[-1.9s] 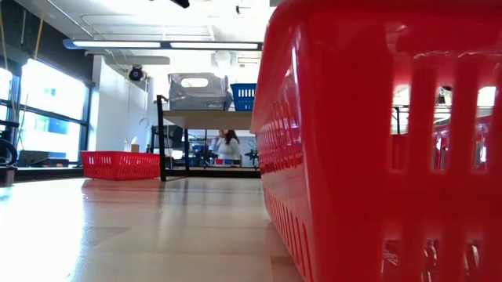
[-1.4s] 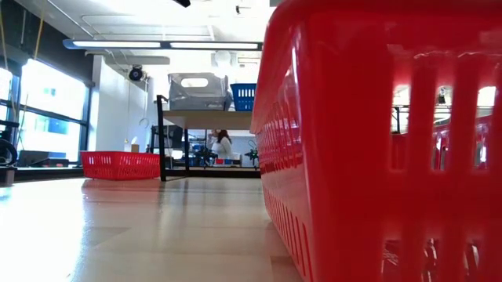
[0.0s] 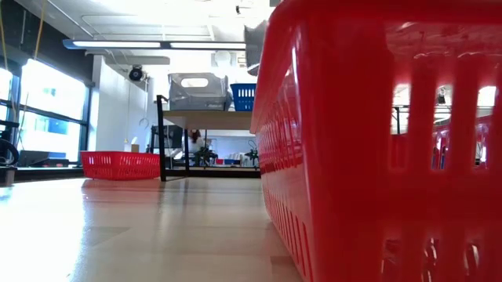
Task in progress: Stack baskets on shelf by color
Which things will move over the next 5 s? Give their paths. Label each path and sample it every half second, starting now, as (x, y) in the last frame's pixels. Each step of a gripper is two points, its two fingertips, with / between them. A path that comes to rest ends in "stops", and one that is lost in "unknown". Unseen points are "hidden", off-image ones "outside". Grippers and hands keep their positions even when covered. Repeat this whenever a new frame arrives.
translucent gray basket: (286, 39) (262, 46) (244, 49) (234, 49) (235, 42) (239, 27) (241, 8) (218, 5) (203, 13) (200, 36) (199, 59)
left gripper: outside outside (253, 27)/(260, 22) (248, 32)/(255, 28) (244, 36)/(250, 32) outside outside (185, 9)/(190, 5) (182, 21)/(187, 18) (178, 42)/(182, 39) (174, 61)/(177, 59)

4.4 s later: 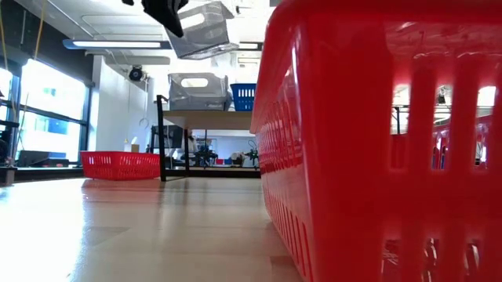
translucent gray basket: (200, 31) (198, 56) (200, 67) (200, 74) (197, 74) (197, 81) stops
left gripper: (179, 38)/(183, 34) (173, 60)/(177, 57) (174, 68)/(178, 66) (174, 74)/(178, 72) (173, 74)/(177, 72) (180, 58)/(185, 58) (186, 31)/(190, 29) (175, 17)/(180, 14) (164, 3)/(171, 0) (166, 10)/(172, 7) (163, 4)/(168, 1)

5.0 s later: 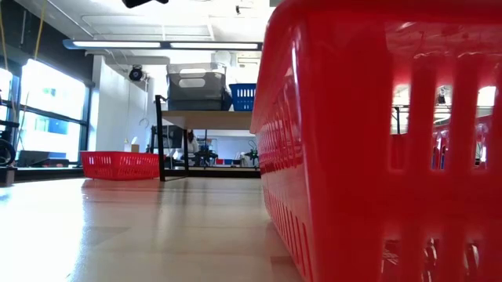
red slotted basket: (388, 143) (388, 143) (388, 143) (386, 143) (375, 125) (323, 70) (302, 34) (308, 15) (313, 11) (314, 34) (313, 69)
left gripper: (163, 4)/(168, 1) (163, 4)/(168, 1) (163, 5)/(169, 2) (164, 6)/(169, 3) (164, 6)/(169, 3) (165, 7)/(170, 4) (166, 8)/(171, 5) (166, 8)/(172, 5) (169, 13)/(174, 9) (171, 16)/(176, 13) (172, 17)/(177, 13)
right gripper: outside outside outside (430, 125)/(449, 125) (416, 98)/(431, 98) outside outside outside (322, 5)/(328, 5) (322, 28)/(327, 28) (322, 66)/(326, 65)

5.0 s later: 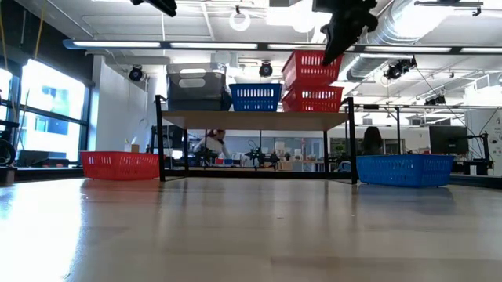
red slotted basket: (313, 69) (314, 80) (315, 89) (316, 94) stops
left gripper: (172, 17)/(177, 13) (172, 17)/(177, 13) (172, 17)/(177, 13) (172, 17)/(177, 13) (171, 19)/(176, 16) (162, 32)/(167, 29) (157, 34)/(163, 31) (155, 28)/(161, 25) (154, 25)/(161, 21) (157, 24)/(163, 20) (159, 23)/(166, 19)
right gripper: (322, 66)/(326, 65) (322, 75)/(327, 74) (322, 82)/(327, 82) (324, 77)/(330, 78) (334, 59)/(339, 61) (354, 35)/(361, 45) (408, 29)/(423, 42) (468, 17)/(485, 29) outside outside outside

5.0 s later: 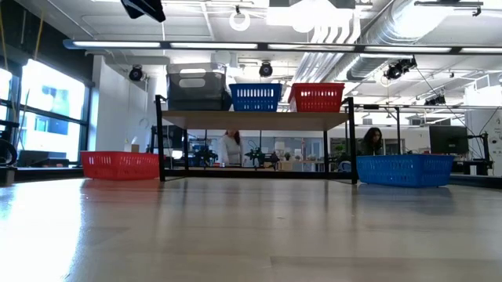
blue slotted basket: hidden hidden hidden hidden hidden hidden (295, 80) (273, 74) (253, 68) (248, 66) (238, 63)
left gripper: (159, 23)/(166, 19) (168, 16)/(174, 12) (169, 15)/(176, 11) (169, 15)/(176, 11) (180, 10)/(188, 7) (190, 4)/(200, 3) (203, 2)/(215, 0) (231, 10)/(238, 1) (235, 34)/(244, 30) (234, 45)/(241, 42) (222, 58)/(230, 54)
right gripper: outside outside outside outside outside outside (320, 71)/(328, 73) (304, 68)/(310, 70) (288, 63)/(293, 65) (284, 62)/(289, 64) (277, 60)/(282, 63)

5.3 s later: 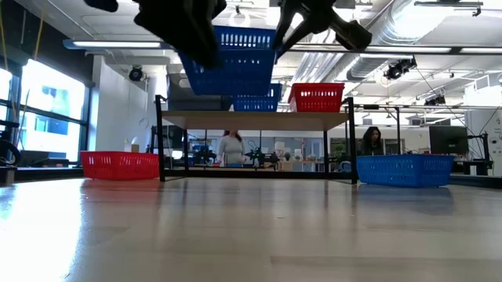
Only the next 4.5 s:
blue slotted basket: (228, 60) (231, 61) (231, 64) (235, 58) (240, 47) (240, 24) (249, 35) (254, 53) (256, 67) (256, 78)
left gripper: (212, 70)/(220, 65) (218, 63)/(225, 60) (217, 60)/(223, 56) (221, 49)/(226, 45) (227, 34)/(232, 30) (234, 14)/(238, 10) (244, 25)/(248, 21) (249, 44)/(253, 40) (250, 59)/(254, 56) (249, 70)/(253, 67)
right gripper: (270, 58)/(274, 62) (270, 54)/(276, 61) (267, 47)/(278, 61) (287, 22)/(303, 38) (305, 1)/(324, 16) (311, 4)/(326, 19) (315, 16)/(328, 30) (317, 26)/(330, 38) stops

